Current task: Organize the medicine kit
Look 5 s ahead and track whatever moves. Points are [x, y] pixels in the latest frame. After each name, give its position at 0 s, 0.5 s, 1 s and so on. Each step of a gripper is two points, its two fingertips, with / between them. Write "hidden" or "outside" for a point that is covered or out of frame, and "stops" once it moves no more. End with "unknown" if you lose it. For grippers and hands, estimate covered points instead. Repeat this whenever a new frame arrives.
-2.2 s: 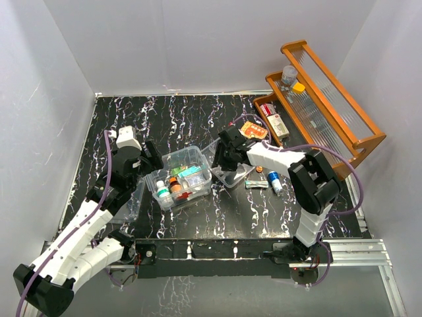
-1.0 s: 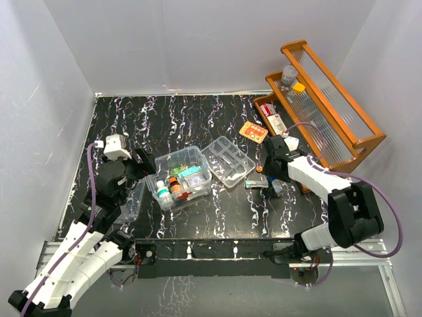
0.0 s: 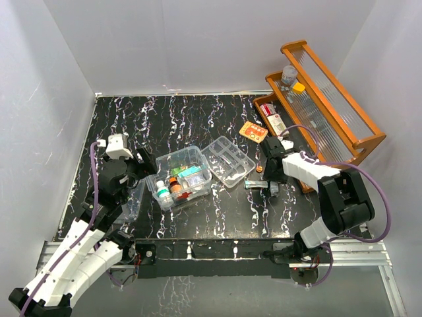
blue and white bottle: [274, 184] [256, 168] [224, 159] [215, 162] stops
robot's left gripper: [133, 157]/[154, 154] [133, 157]/[154, 154] [134, 157]/[155, 153] [135, 157]/[155, 153] [135, 157]/[156, 154] [135, 157]/[156, 154] [135, 157]/[156, 154] [138, 157]/[158, 154] [142, 154]/[162, 154] [140, 155]/[160, 154] [138, 155]/[158, 153]
robot's right gripper: [271, 180]/[279, 182] [253, 158]/[261, 160] [216, 154]/[224, 153] [210, 159]/[219, 156] [213, 158]/[217, 157] [213, 159]/[216, 158] [212, 151]/[221, 149] [249, 166]/[260, 169] [257, 164]/[264, 167] [256, 169]/[264, 171] [256, 170]/[264, 172]

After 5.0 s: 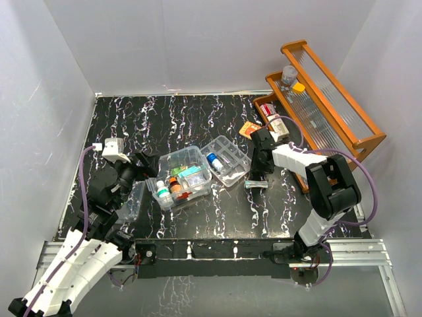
robot's left gripper: [138, 155]/[158, 153] [139, 155]/[159, 153] [138, 156]/[158, 154] [130, 159]/[151, 154] [123, 159]/[143, 153] stops
robot's right gripper: [256, 170]/[264, 172] [259, 167]/[266, 169] [260, 167]/[266, 168] [260, 157]/[266, 158] [243, 149]/[249, 150] [238, 152]/[244, 153] [238, 152]/[243, 153] [238, 153]/[244, 154] [238, 151]/[243, 152] stops

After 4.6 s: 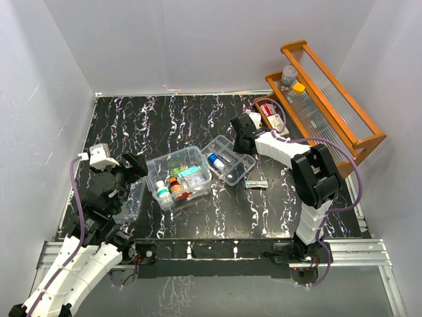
robot's left gripper: [122, 160]/[143, 153] [122, 160]/[143, 153] [122, 160]/[143, 153] [123, 160]/[143, 153] [123, 160]/[143, 153] [129, 158]/[150, 154] stops
robot's right gripper: [239, 149]/[245, 151] [239, 150]/[245, 151] [239, 151]/[245, 152] [239, 151]/[245, 152] [238, 152]/[246, 153] [247, 145]/[255, 148] [267, 178]/[274, 183] [267, 180]/[272, 185] [265, 179]/[270, 184] [266, 180]/[270, 186] [265, 182]/[271, 188]

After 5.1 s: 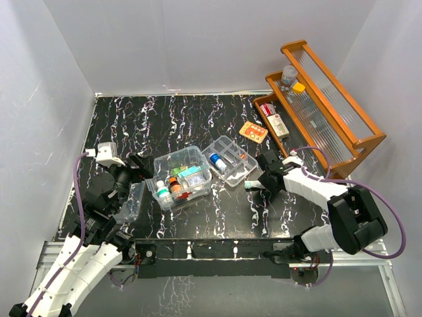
teal and white sachet: [256, 184] [253, 184] [253, 180] [246, 171] [237, 168] [235, 171] [236, 173] stops
robot's left gripper: [132, 157]/[153, 154] [132, 157]/[152, 154] [132, 157]/[152, 154] [132, 157]/[152, 154] [132, 157]/[152, 154] [132, 157]/[152, 154] [132, 157]/[152, 154] [126, 158]/[147, 154] [113, 165]/[132, 155] [108, 167]/[127, 156] [108, 167]/[128, 156]
robot's right gripper: [265, 182]/[271, 188] [265, 183]/[267, 185] [265, 175]/[266, 176] [253, 159]/[255, 160] [244, 158]/[245, 159] [242, 164]/[244, 164] [246, 161]/[254, 164] [261, 174]/[268, 179] [263, 180]/[268, 187] [262, 182]/[267, 189] [261, 179]/[264, 184]

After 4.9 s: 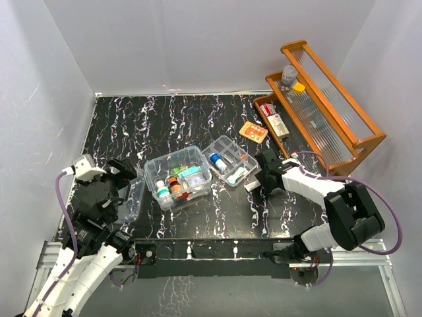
white sachet: [255, 185] [254, 182] [253, 174] [244, 172] [237, 172] stops
robot's right gripper: [260, 179]/[264, 185] [262, 177]/[263, 178] [262, 167]/[263, 168] [252, 166]/[253, 167] [245, 164]/[246, 166] [243, 165]/[243, 166] [243, 164]/[244, 165] [241, 162]/[246, 168] [224, 153]/[236, 153] [222, 158]/[229, 156] [227, 160]/[234, 157]

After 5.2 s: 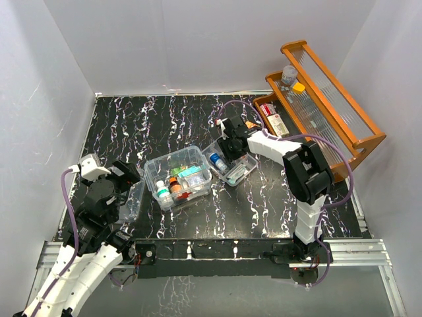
blue and white bottle: [219, 163] [217, 162] [216, 162] [216, 157] [216, 153] [220, 152] [221, 151] [216, 141] [213, 148] [206, 154] [200, 160]
small round orange tin: [242, 156] [242, 155] [242, 155] [243, 154] [244, 153] [250, 153] [251, 152] [247, 141] [245, 143] hidden hidden
teal and white sachet: [236, 175] [235, 174] [235, 174] [234, 172] [233, 170] [237, 171] [239, 170] [235, 159] [235, 161] [231, 162] [227, 162]
white sachet: [234, 172] [233, 171] [233, 171] [232, 169] [232, 167] [237, 168] [238, 167] [234, 156] [234, 159] [229, 160] [224, 161]
clear divided tray: [229, 161] [228, 160] [228, 160] [228, 156] [228, 153] [233, 153] [234, 152] [228, 141] [224, 146] [216, 150] [208, 153]
clear medicine box with red cross: [179, 178] [179, 178] [179, 178] [179, 178] [179, 178] [179, 178] [188, 177] [201, 174] stops
robot's left gripper: [113, 172]/[132, 162] [116, 172]/[135, 162] [116, 172]/[136, 162] [116, 172]/[136, 162] [125, 173]/[145, 164] [140, 184]/[157, 177] [155, 179]/[165, 178] [169, 171]/[177, 172] [166, 162]/[183, 164] [140, 149]/[162, 148] [123, 143]/[146, 138]
robot's right gripper: [227, 161]/[234, 158] [224, 161]/[232, 157] [223, 163]/[231, 159] [225, 160]/[229, 159] [227, 154]/[231, 153] [232, 153]/[236, 151] [232, 154]/[236, 153] [225, 141]/[230, 139] [223, 146]/[227, 144] [216, 148]/[219, 145] [204, 157]/[206, 154]

